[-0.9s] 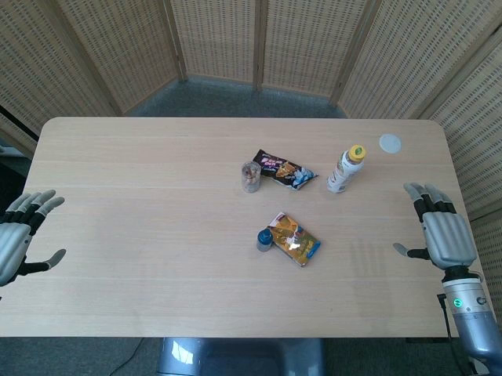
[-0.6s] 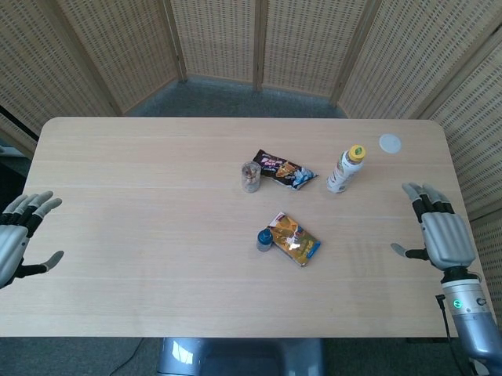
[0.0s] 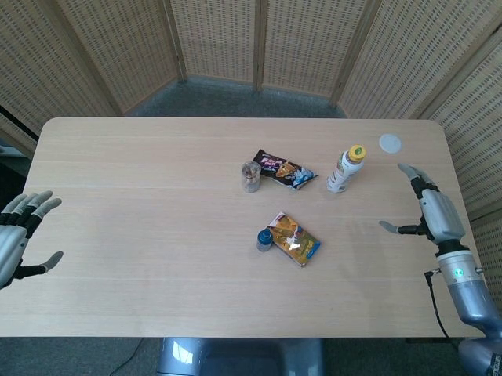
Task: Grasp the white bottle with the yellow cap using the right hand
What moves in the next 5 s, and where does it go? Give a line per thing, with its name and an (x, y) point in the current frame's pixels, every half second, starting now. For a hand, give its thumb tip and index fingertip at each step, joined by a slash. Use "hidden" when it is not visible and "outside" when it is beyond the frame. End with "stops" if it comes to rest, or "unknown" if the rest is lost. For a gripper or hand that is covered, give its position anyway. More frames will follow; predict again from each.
white bottle with yellow cap: (346, 169) (346, 169) (346, 169) (346, 169) (344, 171) (343, 171) (341, 171) (343, 169) (344, 173) (347, 178) (353, 186)
left robot hand: (62, 252)/(61, 201) (61, 251)/(60, 199) (58, 250)/(56, 198) (54, 250)/(51, 198) stops
right robot hand: (380, 222)/(398, 164) (370, 199)/(389, 146) (359, 190)/(375, 142) (345, 188)/(362, 144) (337, 195)/(355, 152) (334, 195)/(353, 152) (331, 194)/(349, 152) (331, 189)/(353, 149) (335, 186)/(354, 151) (341, 186)/(353, 158) (349, 192)/(360, 165)

